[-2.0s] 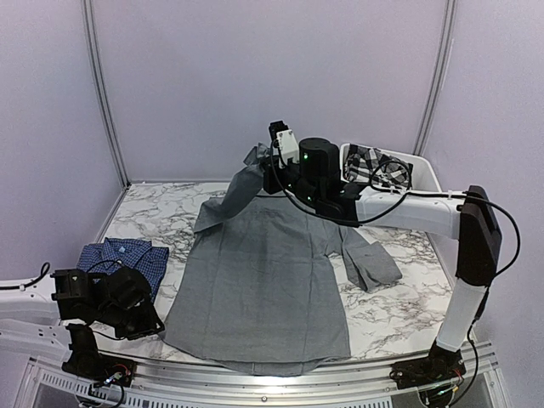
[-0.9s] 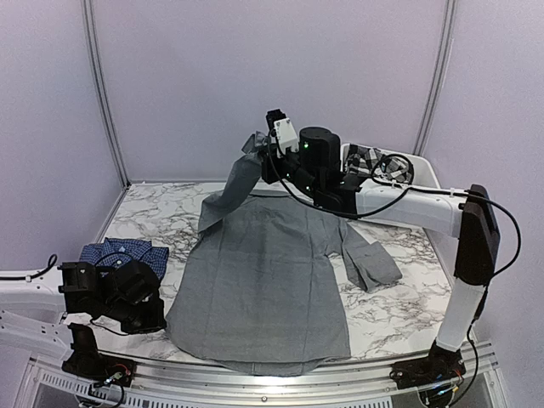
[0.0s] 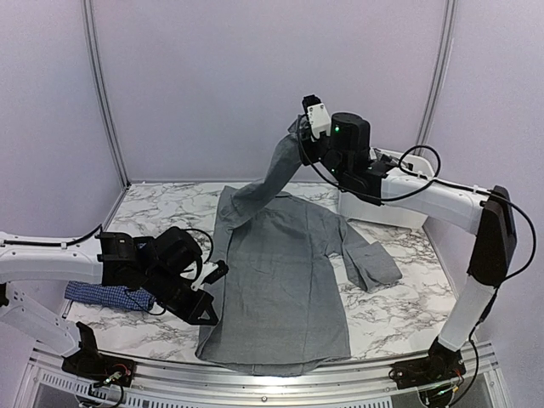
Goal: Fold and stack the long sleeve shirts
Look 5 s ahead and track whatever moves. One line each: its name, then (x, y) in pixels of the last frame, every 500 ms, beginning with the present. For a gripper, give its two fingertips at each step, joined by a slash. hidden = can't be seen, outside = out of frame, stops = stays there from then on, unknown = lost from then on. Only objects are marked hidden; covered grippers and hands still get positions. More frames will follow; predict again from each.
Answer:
gray long sleeve shirt: (280, 269) (283, 270) (284, 273) (284, 277) (283, 281) stops
robot's left gripper: (216, 323)/(216, 323) (225, 331)/(225, 331) (235, 335)/(235, 335) (240, 341)/(240, 341) (236, 326)/(247, 333) (207, 272)/(224, 271) (221, 281)/(235, 278) (236, 292)/(246, 291) (241, 290)/(250, 289) (241, 290)/(249, 289) (241, 285)/(249, 284)
robot's right gripper: (306, 131)/(306, 131) (321, 130)/(321, 130) (320, 143)/(320, 143) (308, 162)/(308, 162) (291, 183)/(291, 183) (251, 268)/(267, 254) (267, 256)/(282, 244) (275, 274)/(285, 269) (277, 278)/(289, 272) (277, 278)/(283, 275) (278, 289)/(278, 289)

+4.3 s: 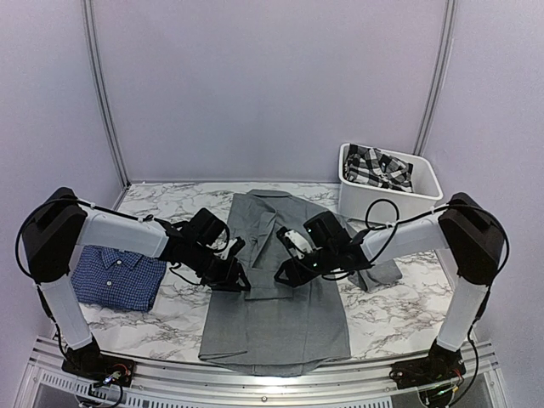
robot's left gripper: (241, 290)/(250, 289) (242, 289)/(249, 288) (237, 283)/(245, 282) (235, 285)/(244, 283) (235, 283)/(244, 282) (235, 283)/(244, 282) (235, 284)/(244, 282) (234, 295)/(244, 292) (231, 304)/(245, 295) (229, 281)/(240, 264) (228, 269)/(242, 268)
robot's right gripper: (276, 278)/(287, 272) (277, 280)/(277, 280) (283, 303)/(287, 298) (279, 280)/(285, 278) (282, 276)/(290, 274) (280, 276)/(288, 274) (283, 284)/(283, 284) (278, 296)/(278, 296) (274, 276)/(274, 276) (268, 251)/(268, 251) (267, 274)/(267, 274)

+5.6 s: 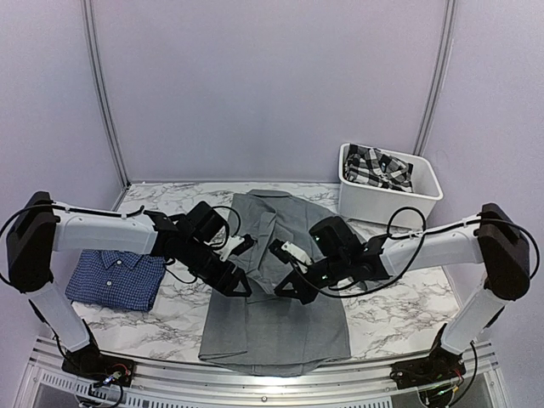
robot's left gripper: (234, 286)/(250, 295) (238, 283)/(251, 297) (251, 281)/(262, 297) (252, 284)/(263, 300) (261, 292)/(265, 300) (260, 252)/(260, 252) (250, 162)/(250, 162) (252, 193)/(252, 193) (236, 307)/(236, 307) (226, 290)/(226, 290) (254, 184)/(254, 184)
robot's right gripper: (276, 293)/(276, 293) (280, 302)/(280, 302) (282, 301)/(282, 301) (284, 294)/(284, 294) (283, 284)/(283, 284) (296, 248)/(304, 246) (296, 230)/(307, 232) (290, 225)/(302, 228) (282, 218)/(294, 220) (272, 227)/(284, 227) (290, 215)/(302, 216)

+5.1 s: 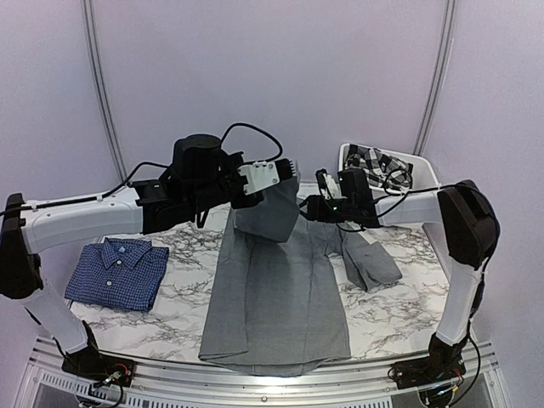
robot's left gripper: (271, 171)/(271, 171) (285, 183)/(285, 183) (258, 213)/(258, 213) (226, 296)/(230, 313) (198, 231)/(216, 241) (223, 195)/(235, 197) (233, 193)/(241, 194) (230, 202)/(238, 202) (235, 208)/(240, 207) (243, 200)/(243, 200) (241, 205)/(248, 204)
robot's right gripper: (297, 209)/(309, 211) (302, 210)/(313, 212) (300, 211)/(312, 213) (295, 220)/(307, 220) (265, 224)/(278, 221) (264, 232)/(275, 228) (260, 234)/(270, 231) (262, 236)/(268, 234) (264, 236)/(267, 235) (269, 236)/(269, 236) (273, 235)/(280, 234)

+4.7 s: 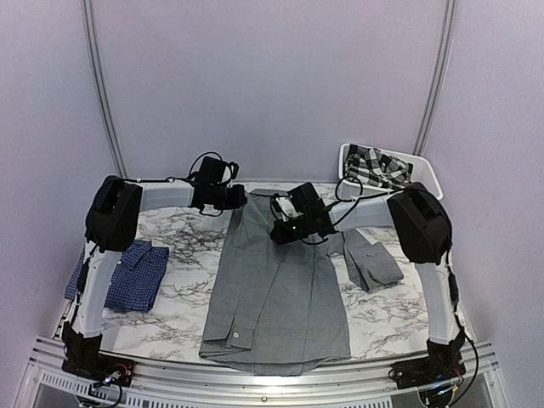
gray long sleeve shirt: (284, 284) (284, 284) (284, 284) (284, 284) (284, 284) (284, 284) (280, 285) (269, 286) stops
robot's left gripper: (244, 201)/(244, 201) (234, 201)/(246, 198) (208, 210)/(218, 207) (204, 286)/(215, 284) (200, 301)/(211, 300) (225, 253)/(237, 253) (234, 287)/(246, 288) (216, 288)/(228, 289) (227, 268)/(240, 268) (242, 258)/(255, 258) (273, 241)/(284, 241)
robot's right gripper: (272, 236)/(273, 236) (271, 225)/(279, 224) (252, 229)/(257, 228) (266, 228)/(271, 228) (269, 219)/(280, 218) (303, 246)/(317, 245) (320, 277)/(336, 277) (367, 264)/(392, 271) (388, 272)/(408, 283) (390, 258)/(390, 258) (365, 230)/(365, 230)

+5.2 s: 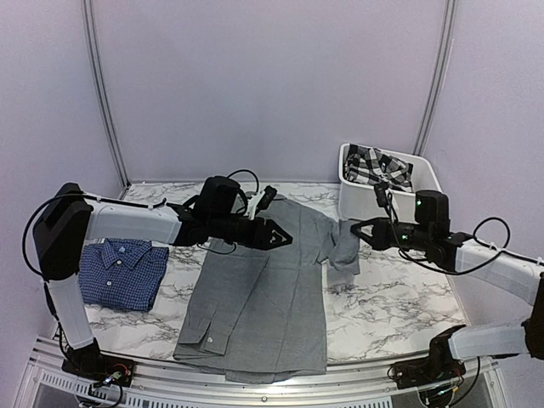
robot's left gripper: (280, 240)/(290, 240) (270, 231)/(277, 234) (280, 226)/(283, 237) (288, 228)/(288, 241) (296, 238)/(295, 252) (290, 247)/(292, 258) (291, 245)/(293, 250) (286, 244)/(286, 244) (257, 173)/(257, 173) (248, 164)/(248, 164) (231, 230)/(231, 230)
robot's right gripper: (350, 228)/(350, 228) (319, 232)/(319, 232) (313, 240)/(313, 240) (312, 244)/(312, 244) (312, 243)/(312, 243) (313, 242)/(313, 242) (314, 241)/(314, 241) (317, 239)/(318, 238) (326, 235)/(338, 232) (324, 296)/(337, 295) (306, 247)/(313, 248)

